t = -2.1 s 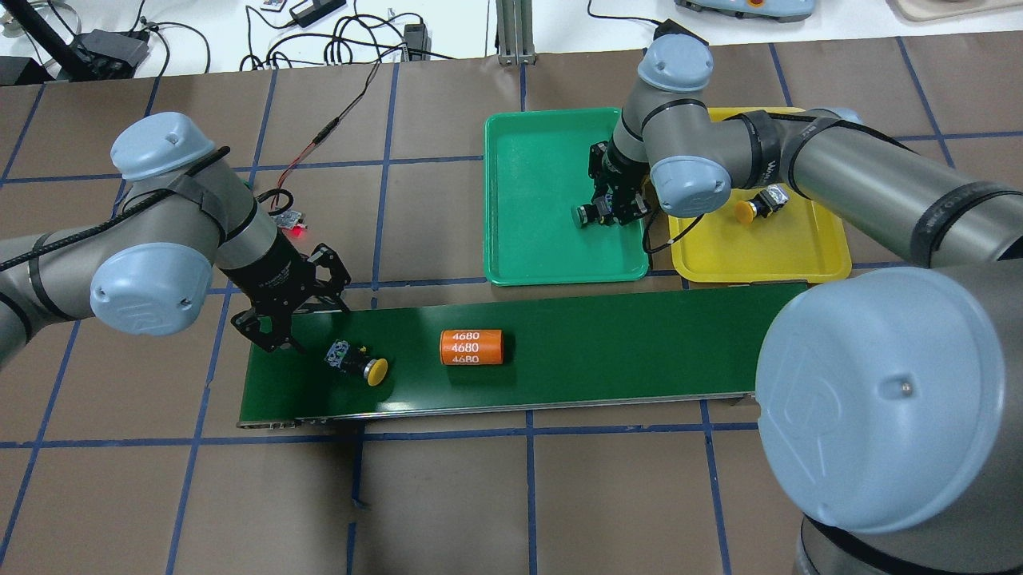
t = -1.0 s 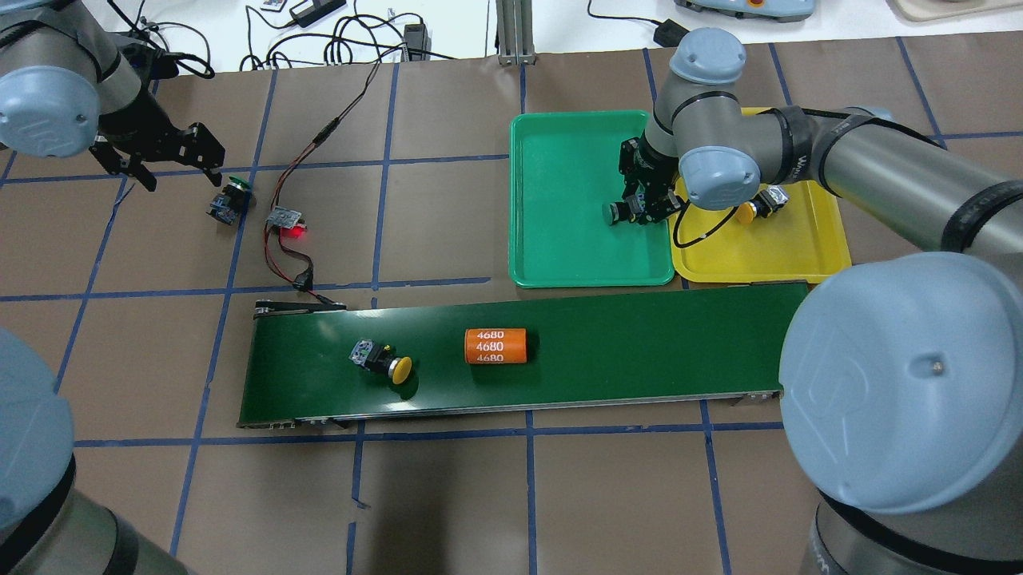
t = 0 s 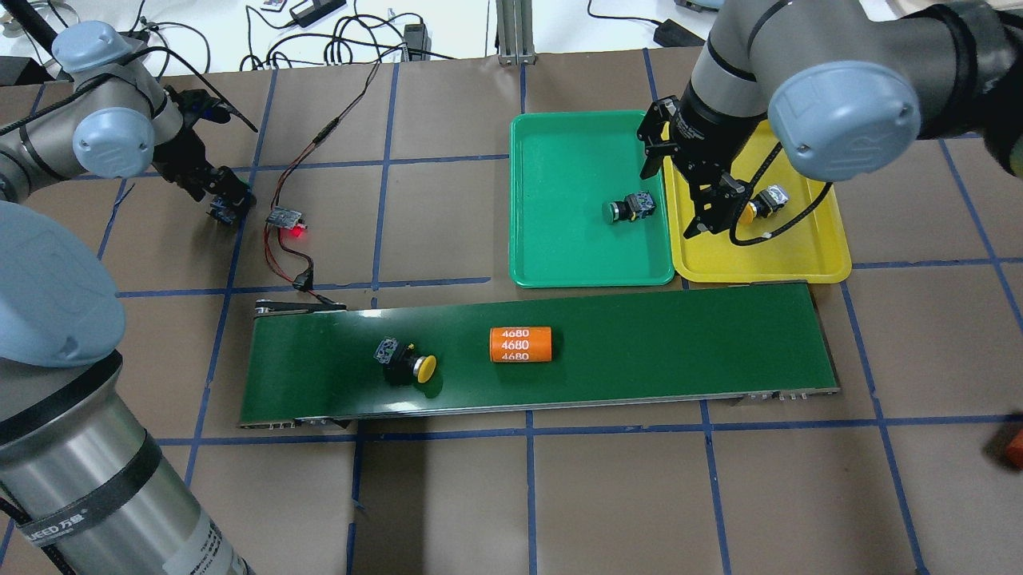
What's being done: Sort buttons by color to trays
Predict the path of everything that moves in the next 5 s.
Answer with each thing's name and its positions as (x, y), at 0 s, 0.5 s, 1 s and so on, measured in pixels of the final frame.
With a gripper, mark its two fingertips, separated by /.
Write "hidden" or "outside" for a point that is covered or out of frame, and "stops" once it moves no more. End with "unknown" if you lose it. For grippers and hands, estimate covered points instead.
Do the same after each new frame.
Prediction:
yellow push button: (406, 359) (418, 359) (432, 358) (439, 358) (455, 356) (471, 355) (485, 355) (495, 354) (506, 353) (519, 352) (531, 351)
green push button: (230, 200) (229, 197) (236, 197) (276, 259) (311, 301) (346, 343) (360, 350) (369, 349) (380, 347) (396, 347) (407, 347)
orange cylinder marked 4680: (521, 343) (534, 343) (547, 342) (556, 342) (572, 340) (588, 339) (602, 339) (611, 338) (622, 337) (637, 336) (649, 335)
robot's left gripper: (206, 201)/(243, 212) (222, 209)/(237, 214) (226, 210)/(241, 218) (273, 304)/(284, 319) (308, 340)/(315, 359) (318, 329)/(330, 367) (277, 250)/(310, 303) (249, 202)/(308, 224) (251, 204)/(317, 203) (246, 213)/(315, 207) (244, 204)/(313, 200)
robot's right gripper: (652, 180)/(691, 235) (662, 192)/(703, 250) (662, 199)/(702, 257) (657, 211)/(696, 271) (629, 225)/(667, 286) (619, 230)/(651, 291) (620, 232)/(644, 294) (613, 240)/(629, 303) (590, 256)/(607, 319) (549, 276)/(567, 337) (547, 294)/(559, 352)

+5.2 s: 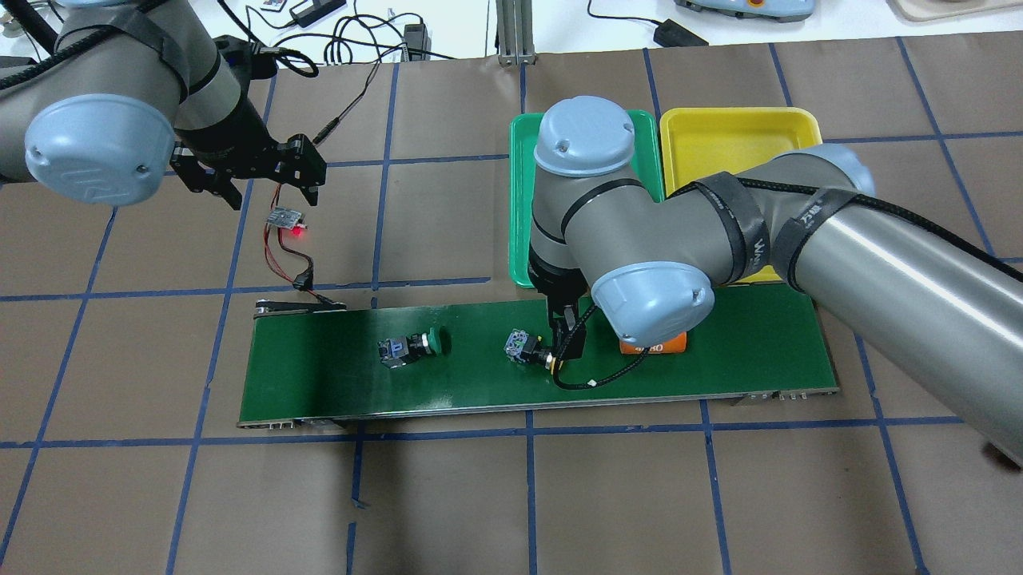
yellow push button: (535, 351) (554, 348) (565, 348) (575, 348) (609, 291) (674, 225) (710, 221) (719, 231) stops
green push button: (411, 347) (430, 345) (439, 345) (455, 345) (467, 343) (479, 342) (492, 342) (504, 340) (517, 340) (529, 339) (535, 339)
orange cylinder marked 4680: (654, 335) (673, 334) (684, 334) (700, 332) (712, 332) (724, 331) (738, 329) (750, 329) (763, 327) (775, 326) (782, 326)
robot's left gripper: (243, 201)/(313, 197) (244, 200)/(313, 196) (244, 201)/(314, 197) (242, 197)/(311, 193) (240, 199)/(310, 195) (225, 204)/(297, 204) (214, 186)/(289, 186) (214, 176)/(290, 174) stops
robot's right gripper: (549, 303)/(560, 360) (552, 316)/(562, 370) (557, 331)/(568, 383) (562, 339)/(570, 364) (591, 280)/(603, 304) (655, 216)/(672, 236) (689, 216)/(708, 233) (699, 227)/(718, 243) (701, 221)/(735, 246) (698, 218)/(751, 255) (658, 271)/(707, 319)

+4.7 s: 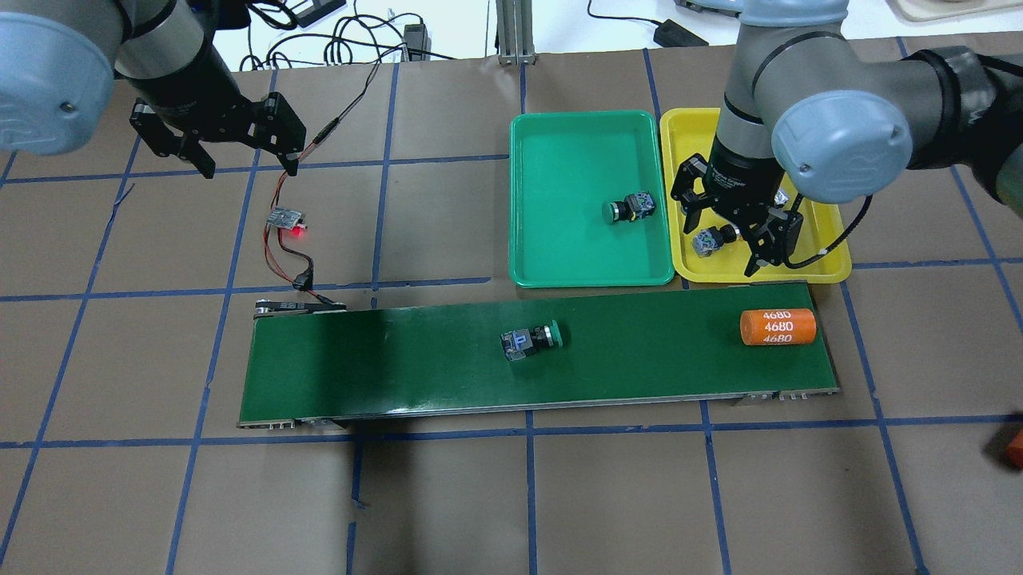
green push button: (532, 339) (539, 339) (557, 338) (569, 337) (580, 336) (591, 336) (602, 336) (614, 337) (622, 302) (619, 253) (602, 234)
orange cylinder marked 4680: (778, 326) (787, 326) (806, 324) (823, 326) (853, 334) (883, 342) hidden hidden hidden (900, 347) (900, 347)
robot's right gripper: (692, 233)/(747, 273) (637, 287)/(682, 336) (594, 301)/(625, 357) (585, 322)/(614, 378) (579, 329)/(608, 383) (578, 318)/(606, 371) (579, 308)/(608, 363) (594, 329)/(625, 380) (601, 318)/(612, 337) (602, 243)/(615, 261) (581, 197)/(593, 214)

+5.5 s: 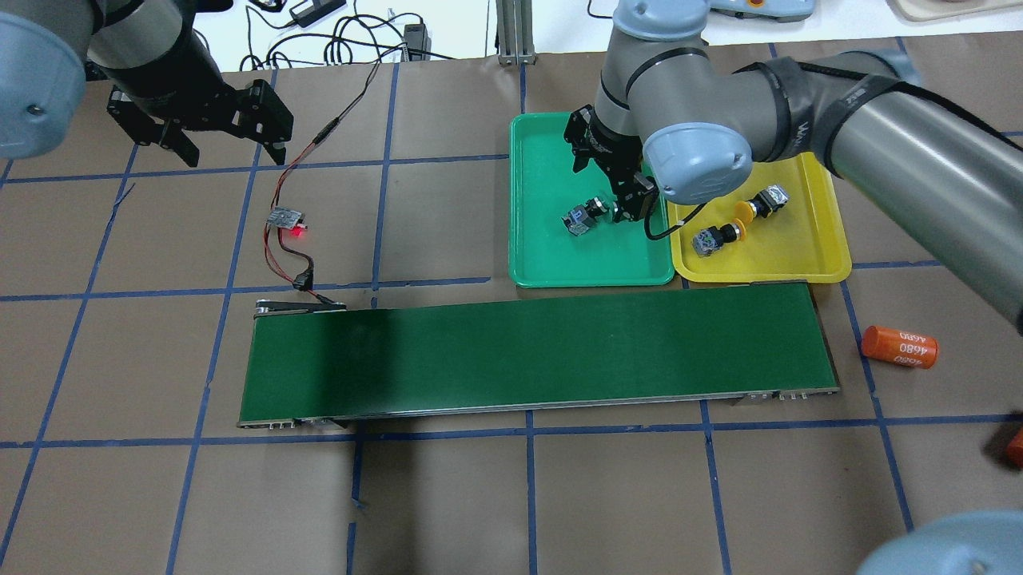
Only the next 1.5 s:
robot's right gripper: (583, 172)/(619, 217) (616, 192)/(685, 228) (660, 228)/(746, 240) (680, 241)/(767, 246)

